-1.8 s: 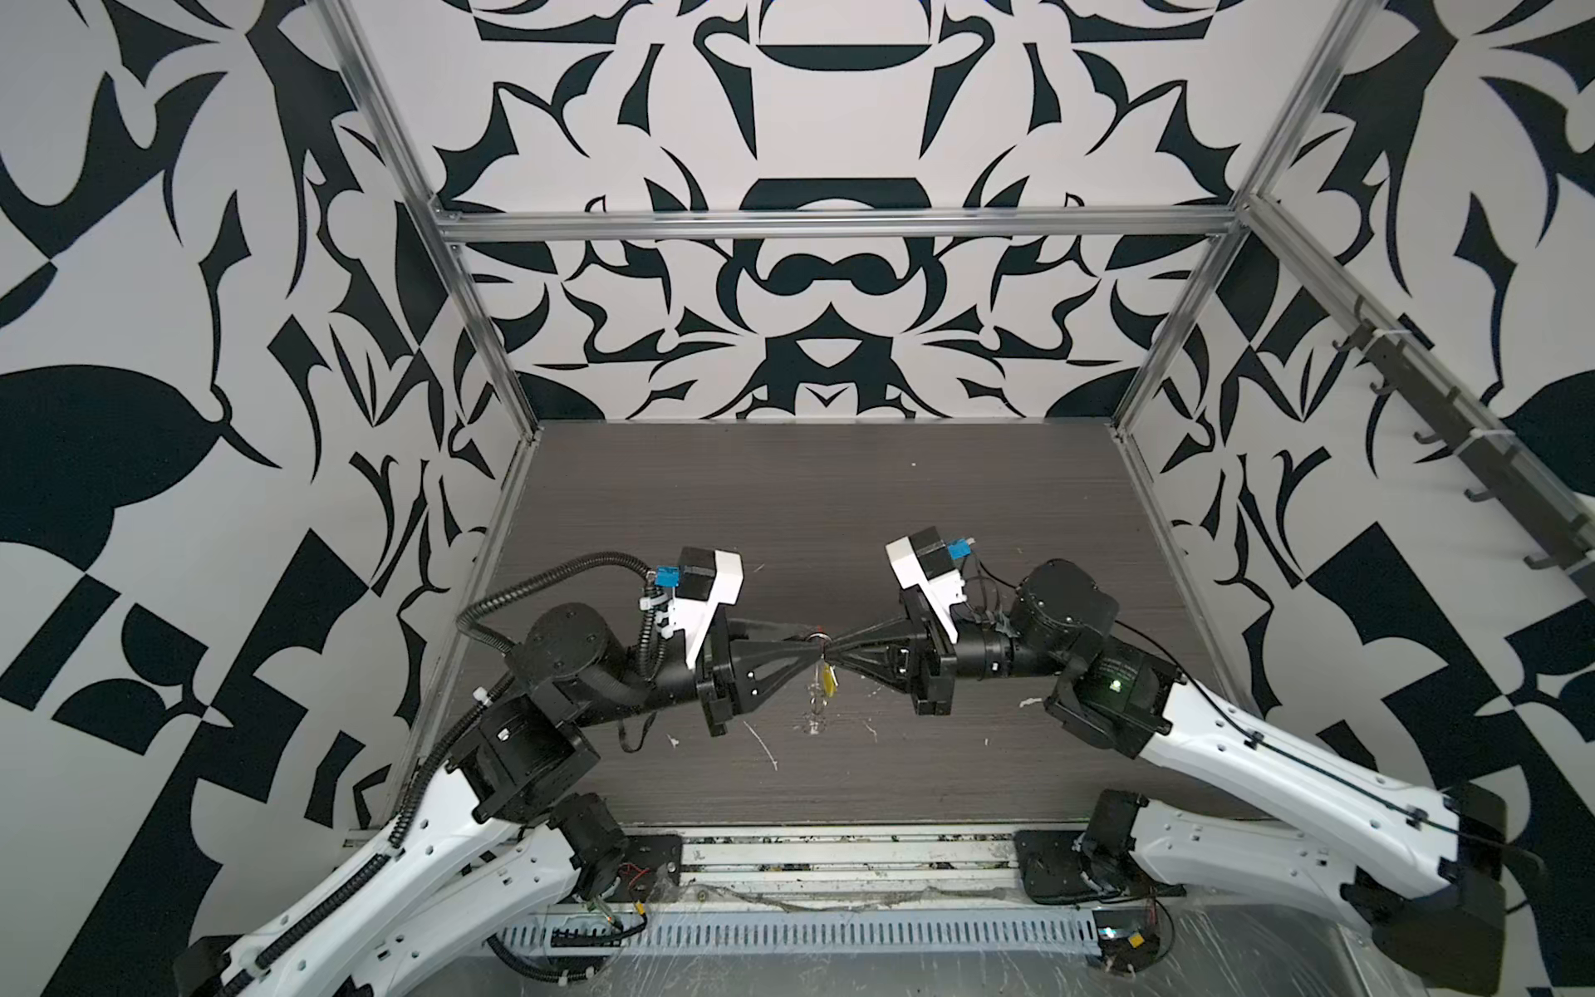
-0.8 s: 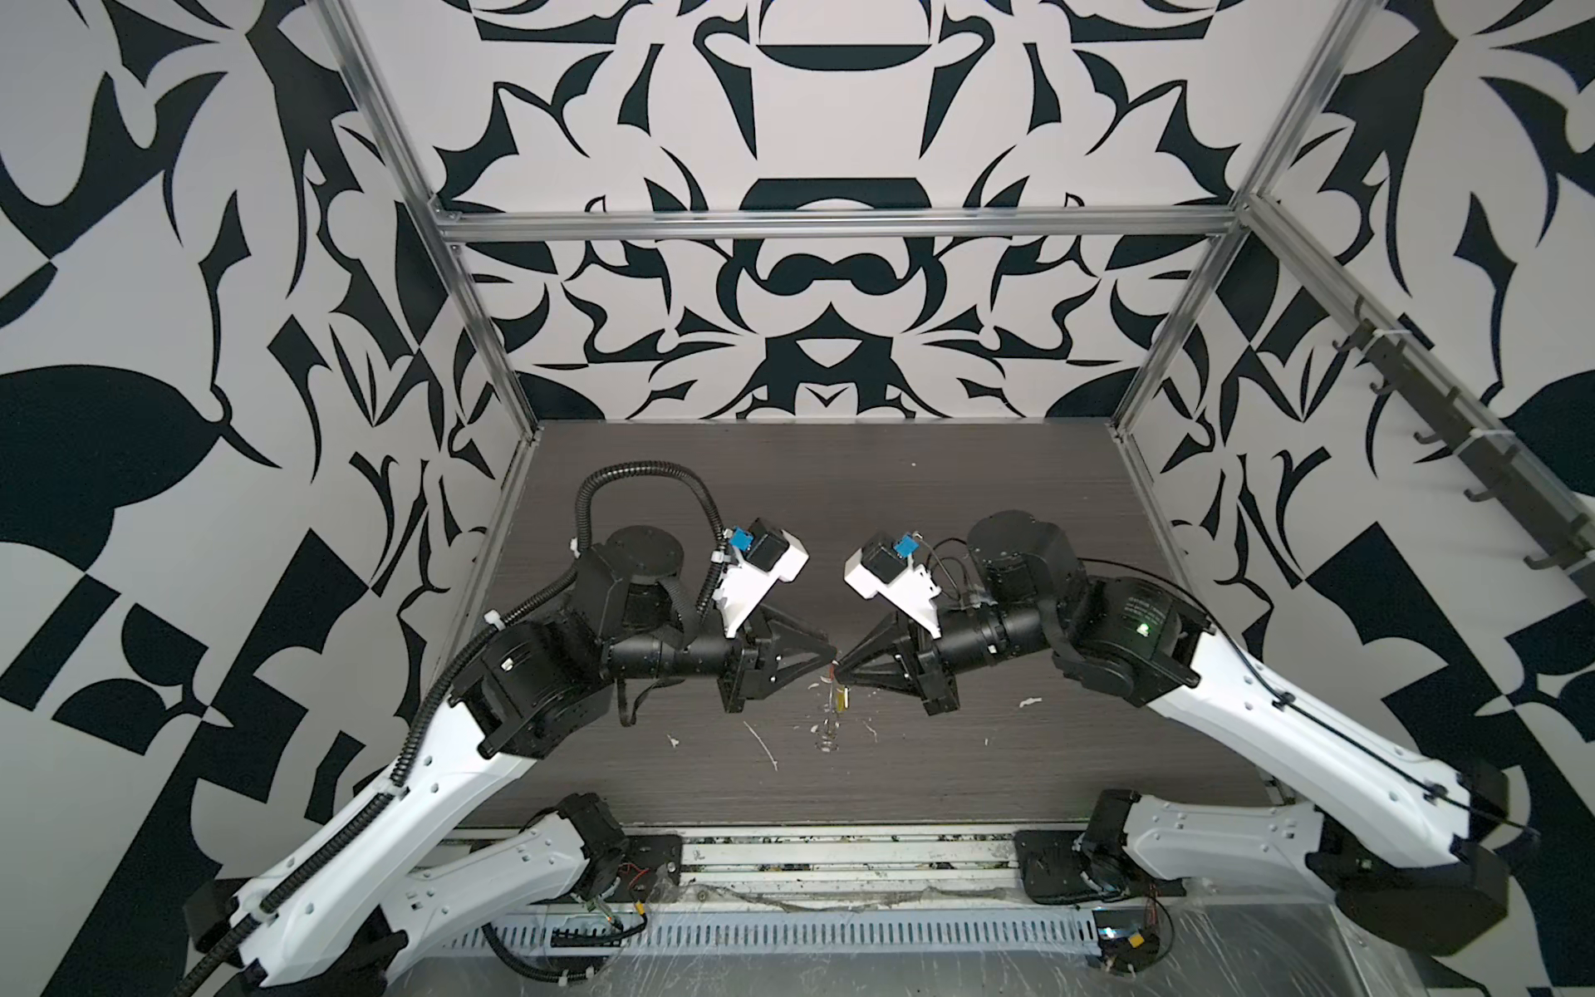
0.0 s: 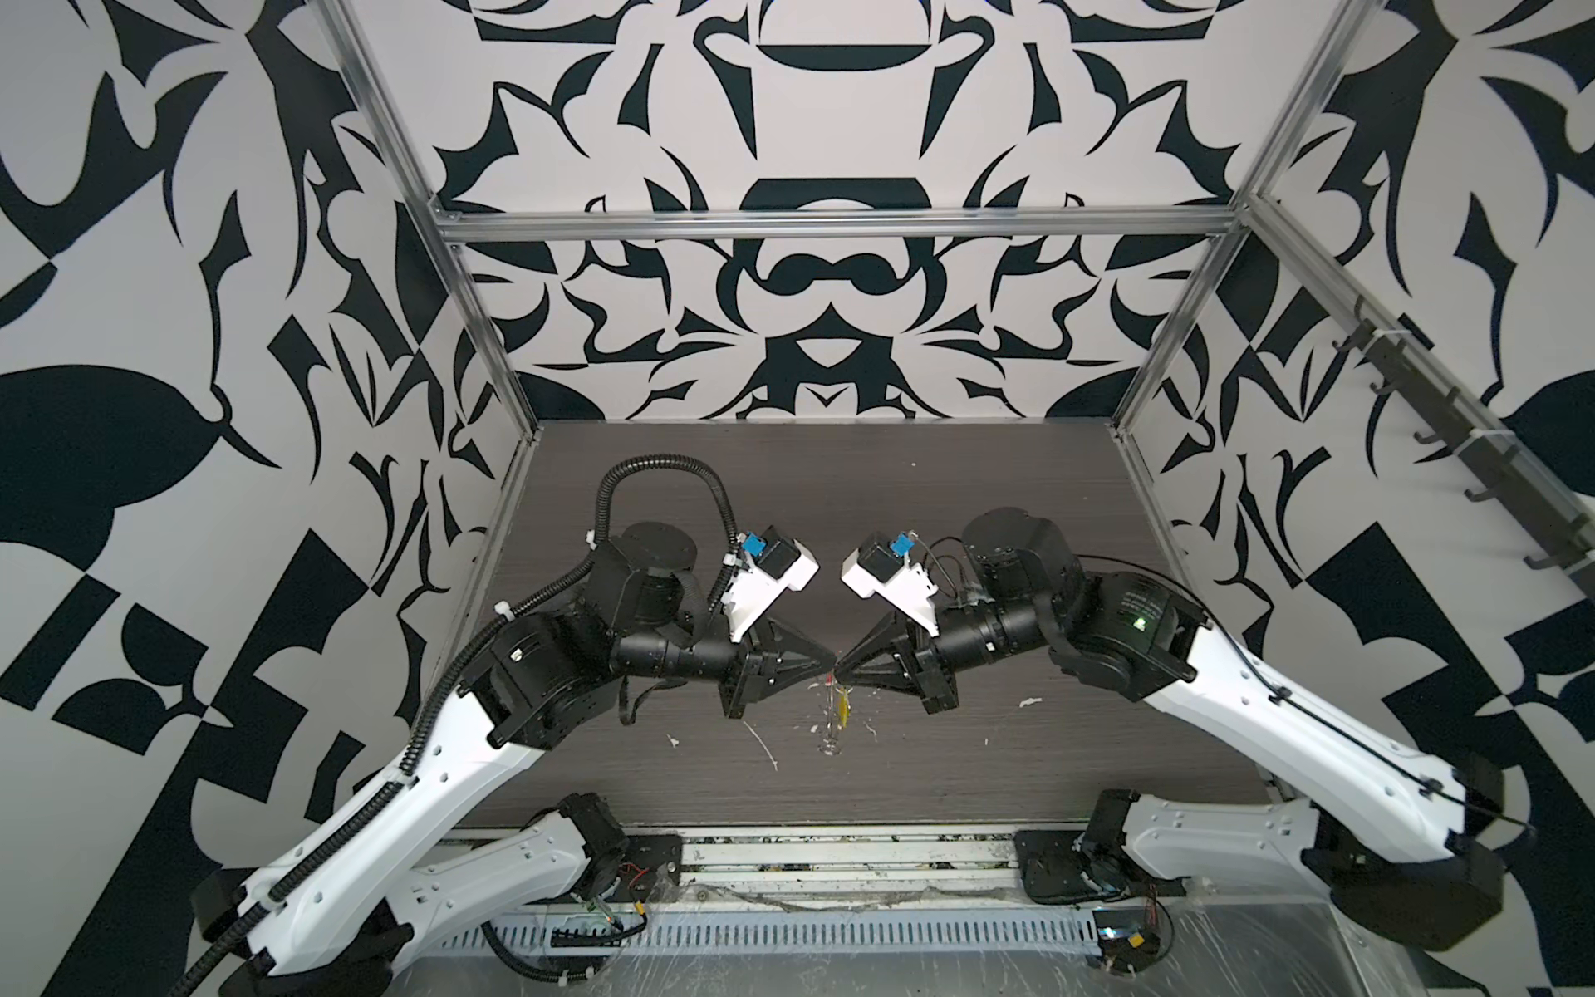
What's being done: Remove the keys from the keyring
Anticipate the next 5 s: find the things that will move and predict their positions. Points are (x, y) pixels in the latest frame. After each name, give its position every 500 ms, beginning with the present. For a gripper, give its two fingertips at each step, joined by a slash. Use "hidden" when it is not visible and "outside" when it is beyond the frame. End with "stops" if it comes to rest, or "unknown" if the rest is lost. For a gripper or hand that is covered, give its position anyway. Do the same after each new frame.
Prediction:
metal keyring with red handle: (830, 703) (832, 694) (835, 685) (819, 675) (823, 670) (814, 668) stops
key with yellow tag: (842, 708) (839, 695) (835, 683) (826, 666) (824, 664) (825, 657) (821, 656) (815, 657) (807, 663) stops
robot's left gripper: (833, 662)/(833, 663) (824, 661)/(824, 661) (819, 647)/(820, 648) (812, 634)/(812, 635) stops
robot's right gripper: (837, 678)/(837, 677) (843, 676)/(845, 648) (838, 669)/(839, 637) (834, 652)/(834, 643) (834, 662)/(833, 637) (826, 674)/(825, 640) (823, 658)/(823, 651) (821, 662)/(821, 659) (811, 665)/(811, 663) (846, 660)/(848, 620) (811, 655)/(812, 634)

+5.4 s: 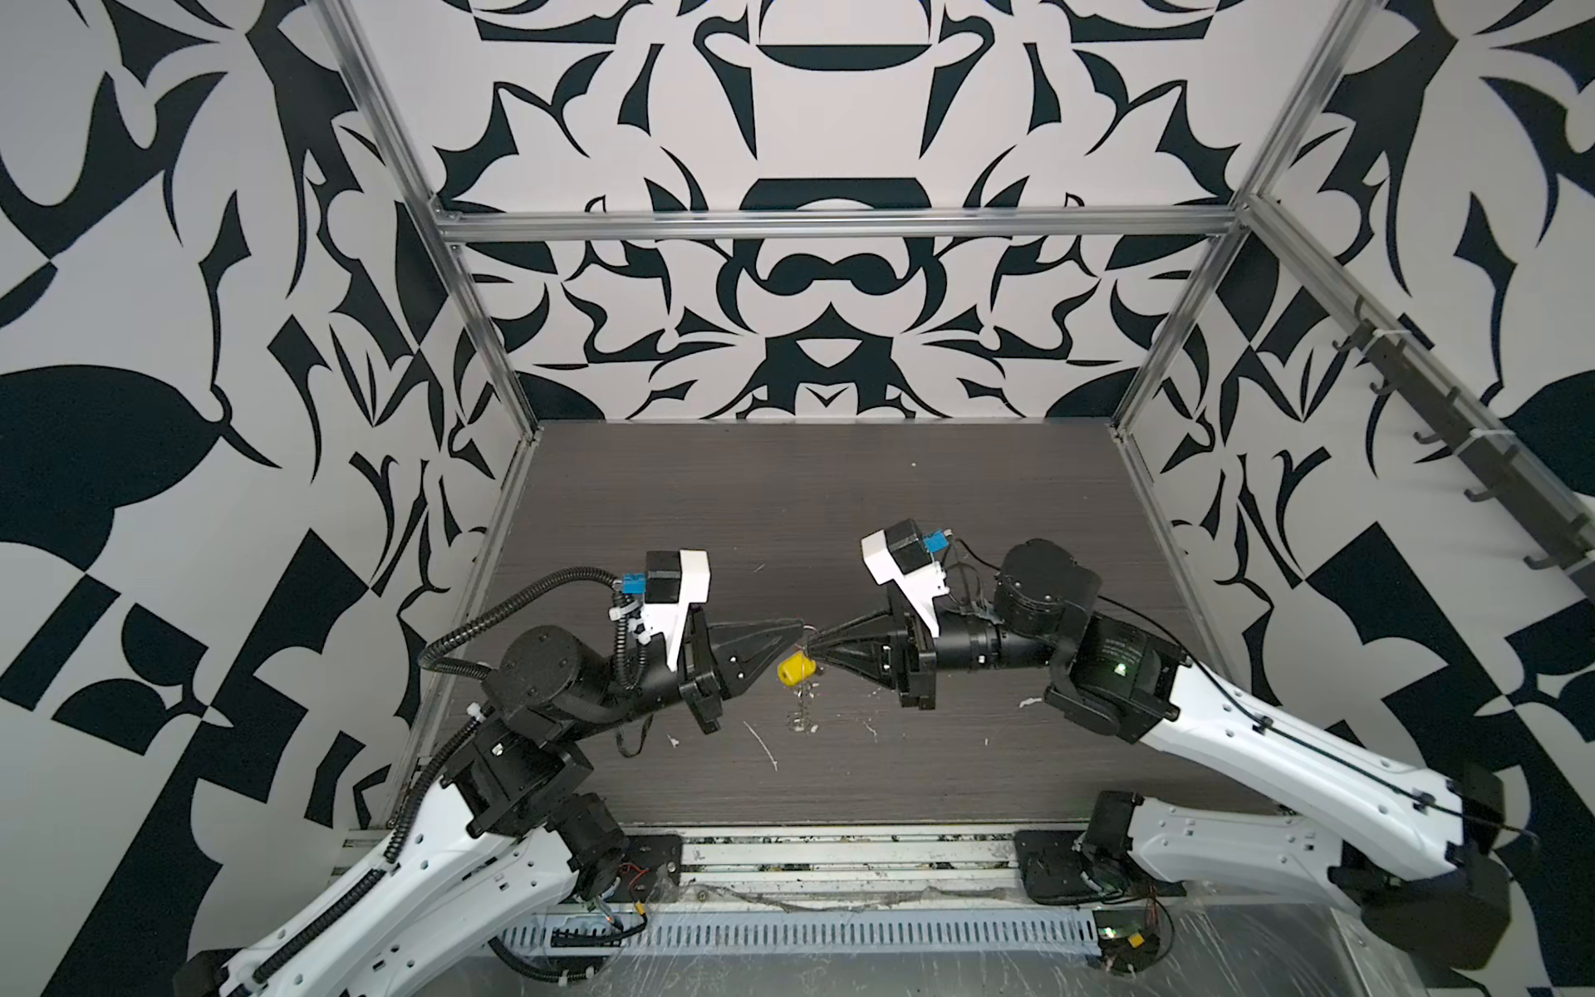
key with yellow tag: (797, 668) (804, 676) (821, 682) (827, 700) (826, 694) (829, 683) (823, 663) (819, 648) (822, 642) (816, 648) (808, 657)
robot's left gripper: (803, 627)/(804, 627) (795, 618)/(807, 650) (806, 626)/(821, 653) (820, 658)/(826, 672) (825, 666)/(827, 670) (821, 658)/(821, 659) (805, 634)/(805, 635) (807, 622)/(807, 623) stops
robot's right gripper: (809, 649)/(809, 644) (815, 661)/(815, 660) (828, 667)/(828, 666) (832, 681)/(832, 680) (830, 679)/(830, 678) (830, 677)/(832, 651) (848, 662)/(853, 626) (832, 656)/(836, 618) (815, 662)/(819, 631) (817, 640)/(818, 635) (811, 648)/(812, 645)

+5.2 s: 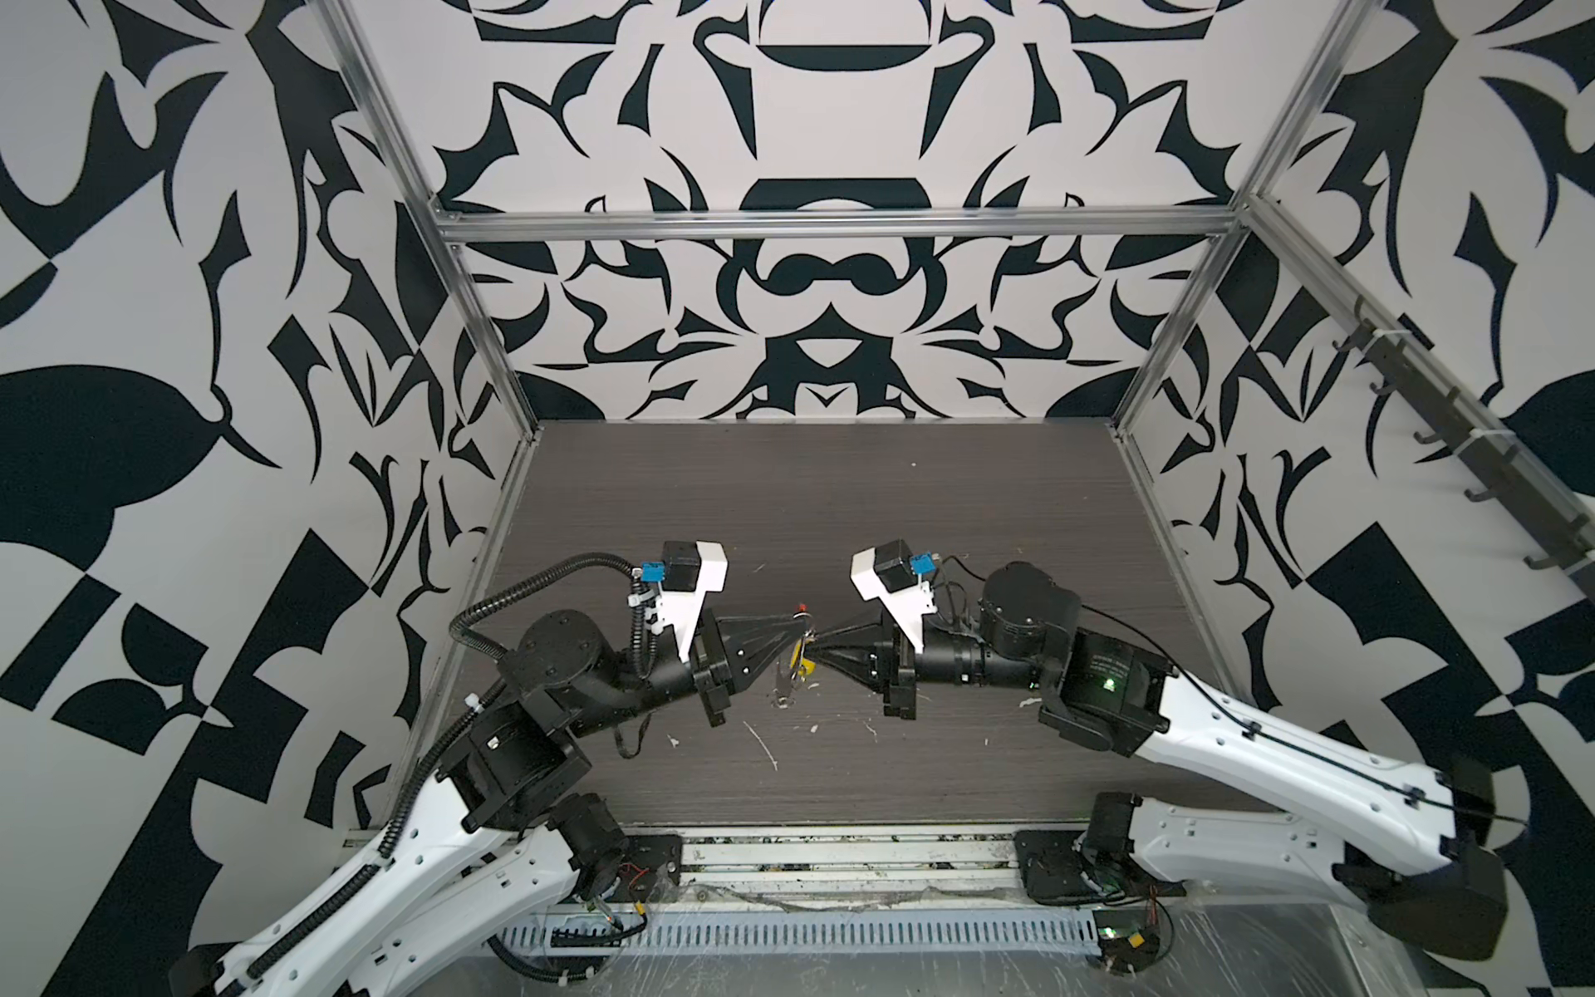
metal keyring with red handle: (793, 651) (797, 661) (801, 670) (802, 672) (799, 668) (803, 669) (807, 674) (779, 669) (725, 656) (691, 650) (689, 653)
key with yellow tag: (805, 661) (810, 667) (811, 671) (809, 672) (804, 670) (813, 706) (784, 799) (753, 845) stops
robot's left gripper: (803, 621)/(803, 621) (805, 633)/(805, 633) (808, 636)/(809, 637) (809, 639)/(809, 640) (808, 639)/(808, 639) (809, 641)/(809, 642) (809, 642)/(809, 643) (790, 629)/(790, 629) (747, 615)/(747, 615) (703, 615)/(703, 615) (698, 616)/(699, 616)
robot's right gripper: (803, 652)/(803, 650) (809, 682)/(812, 660) (835, 662)/(839, 617) (810, 670)/(811, 638) (808, 661)/(809, 655) (808, 662)/(809, 659) (807, 669)/(809, 645) (832, 675)/(837, 639) (804, 762)/(812, 737) (788, 840)/(793, 813) (769, 845)/(772, 819)

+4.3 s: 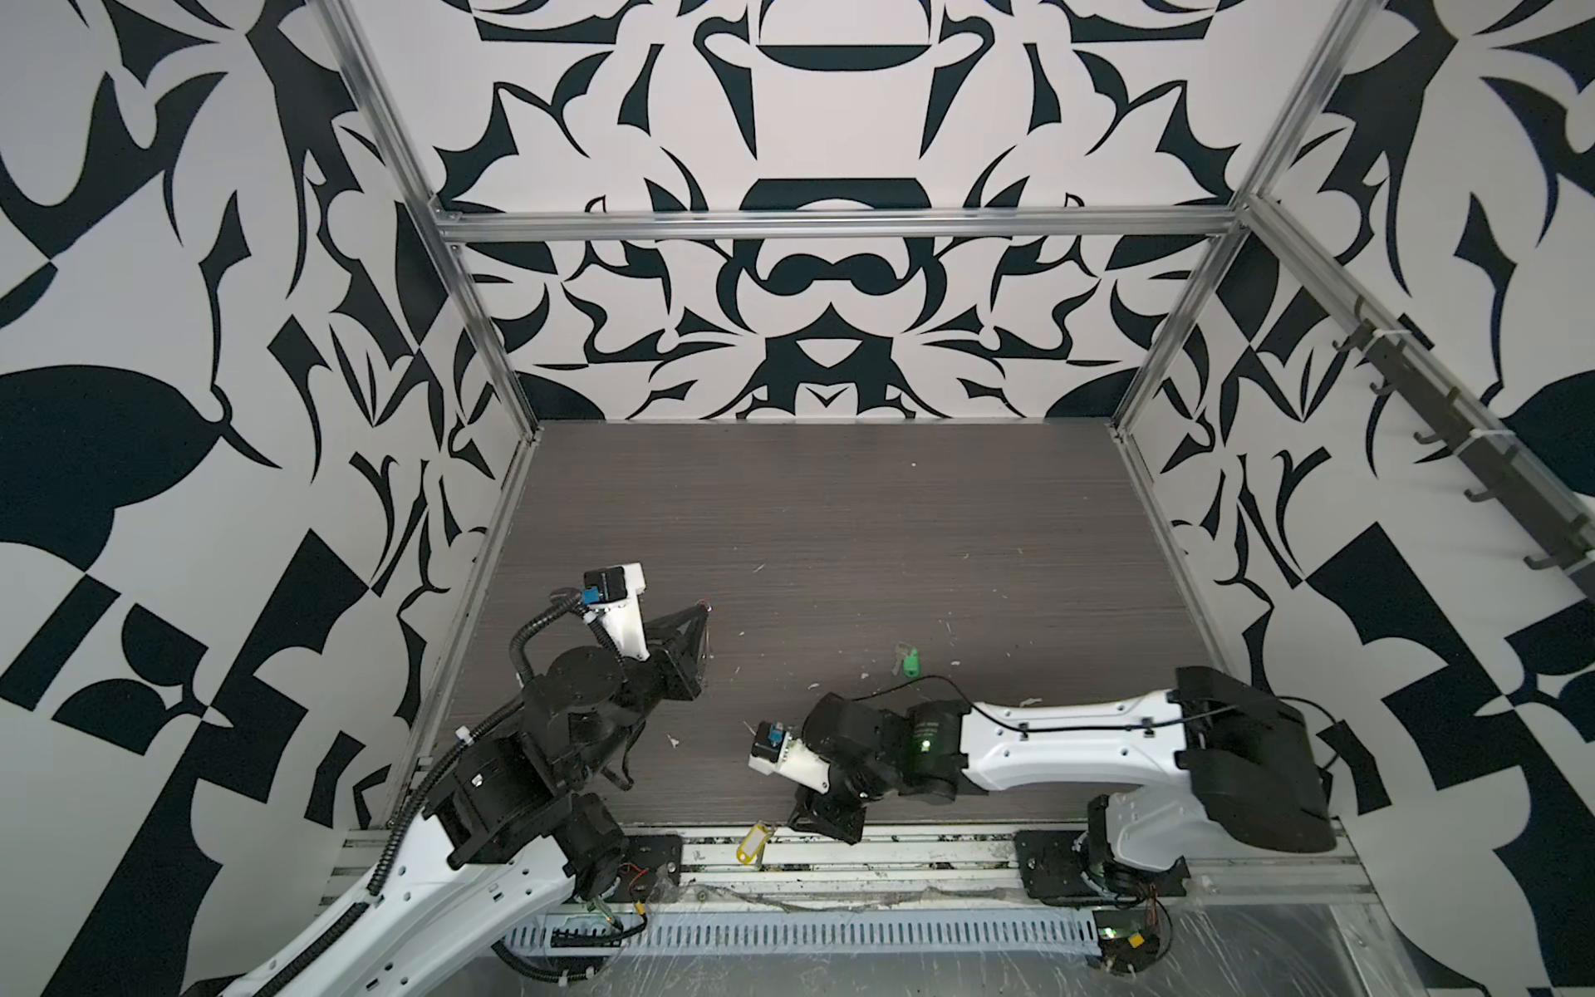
key with yellow tag: (753, 845) (753, 845) (753, 846) (753, 848) (753, 850) (758, 850) (755, 815) (753, 815) (747, 810) (734, 790) (725, 775)
robot's right gripper: (792, 826)/(799, 800) (770, 845)/(774, 817) (767, 835)/(769, 821) (770, 789)/(770, 788) (754, 850)/(758, 813) (755, 823)/(760, 796) (802, 773)/(816, 738) (760, 839)/(768, 793) (762, 830)/(765, 808) (783, 773)/(787, 764) (773, 771)/(787, 735)

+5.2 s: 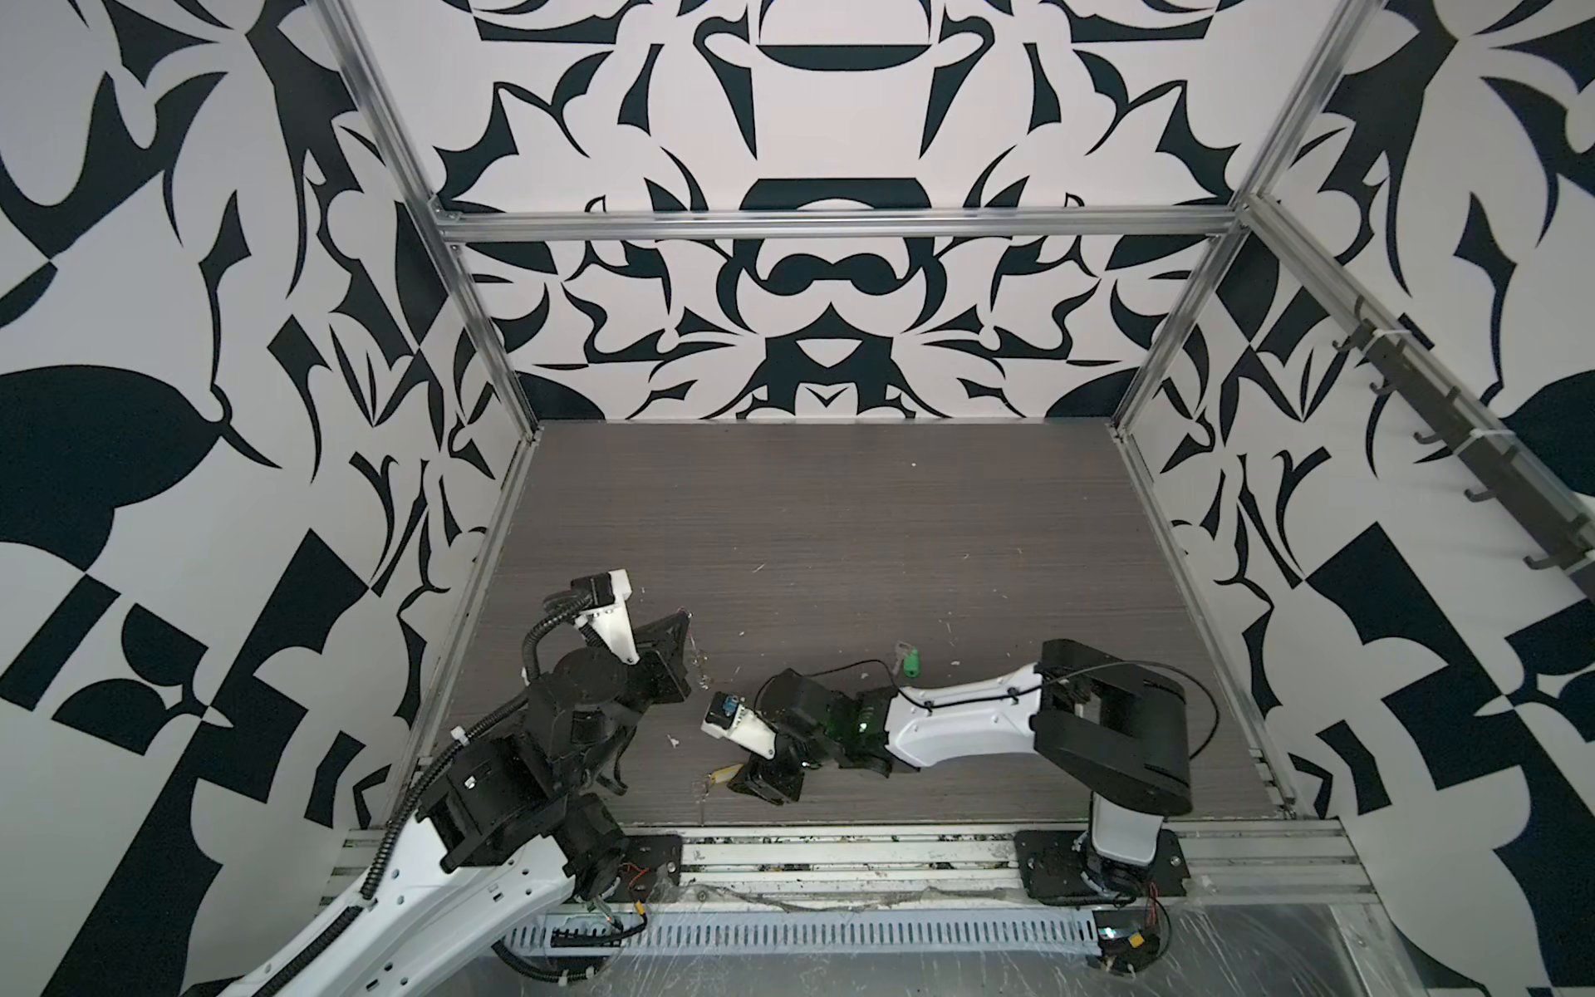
metal keyring with red handle: (690, 653) (683, 653) (696, 651) (743, 663) (767, 659) (807, 700) (807, 700) (792, 704) (744, 716) stops
key with yellow tag: (725, 775) (728, 778) (798, 714) (846, 697) (857, 700) (857, 700) hidden hidden hidden hidden (857, 703)
robot's left gripper: (686, 617)/(686, 617) (678, 618)/(679, 618) (689, 616)/(690, 616) (744, 630)/(744, 630) (721, 636)/(762, 624) (691, 600)/(748, 585) (683, 589)/(742, 575) (678, 593)/(736, 579) (658, 601)/(716, 585) (642, 600)/(702, 583) (615, 552)/(683, 530)
robot's right gripper: (732, 786)/(743, 748) (728, 783)/(729, 781) (806, 717)/(807, 716) (849, 685)/(871, 670) (872, 649)/(903, 632) (896, 638)/(939, 619) (838, 683)/(873, 653) (782, 730)/(810, 694) (689, 759)/(711, 720) (728, 727)/(758, 678) (846, 638)/(904, 597)

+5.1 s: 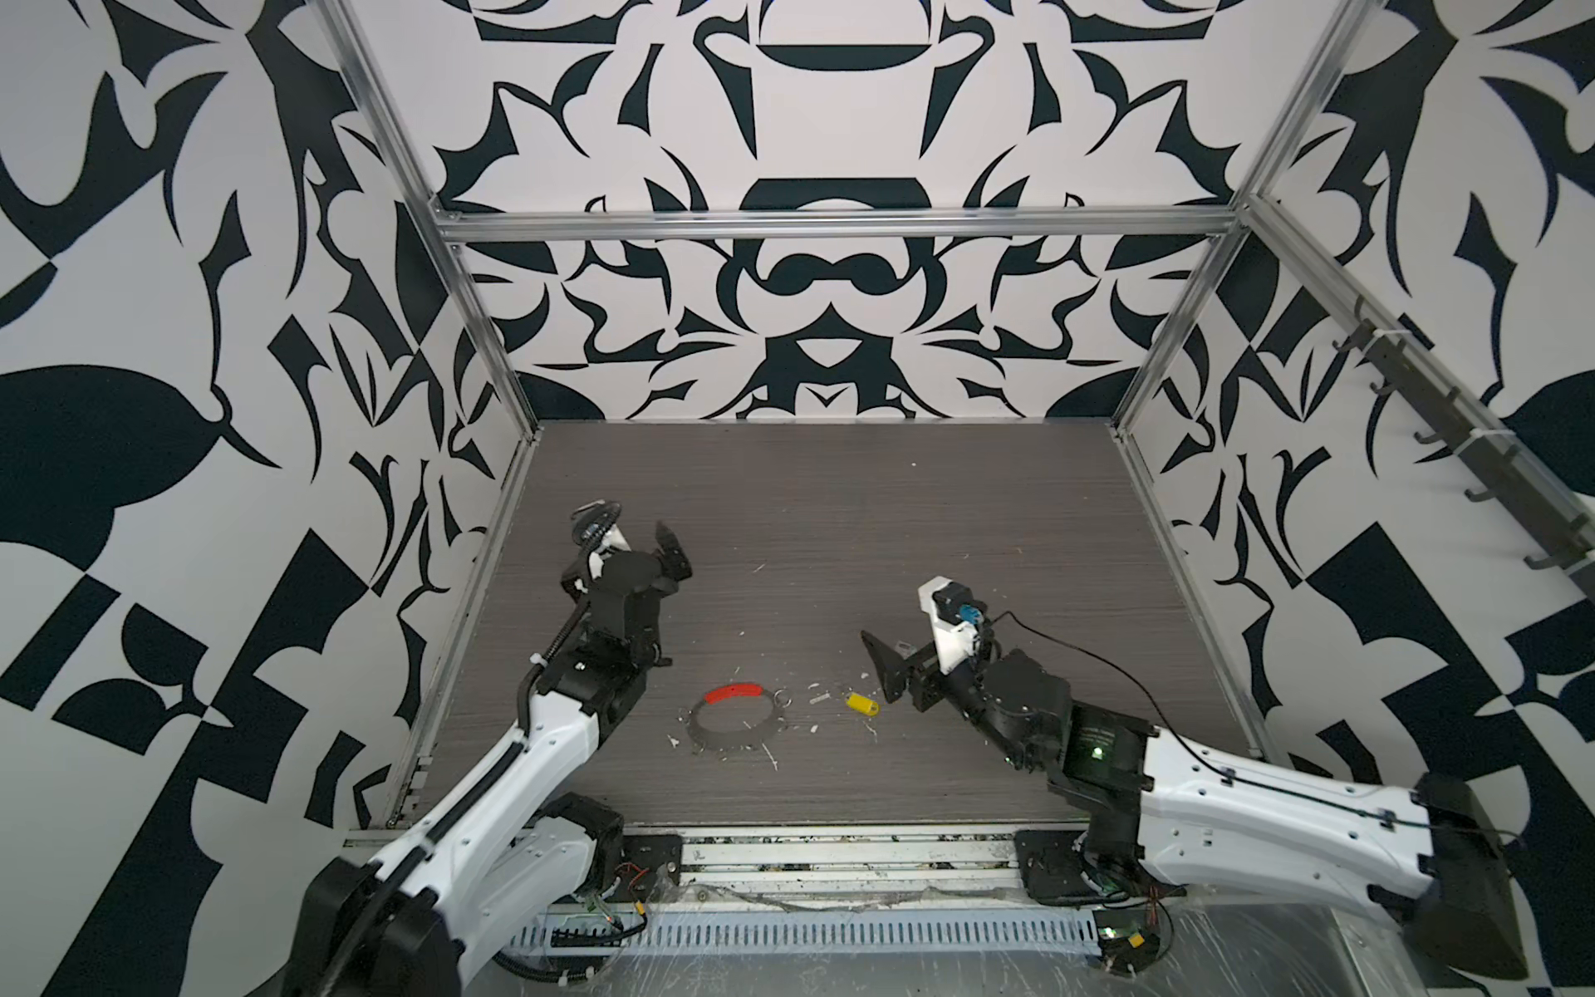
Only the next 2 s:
robot's left gripper: (594, 550)/(661, 524) (537, 587)/(600, 560) (559, 582)/(621, 565) stops
robot's right gripper: (863, 633)/(924, 596) (926, 609)/(995, 588) (935, 599)/(1004, 583) (1000, 577)/(1068, 575) (1007, 584)/(1069, 583)

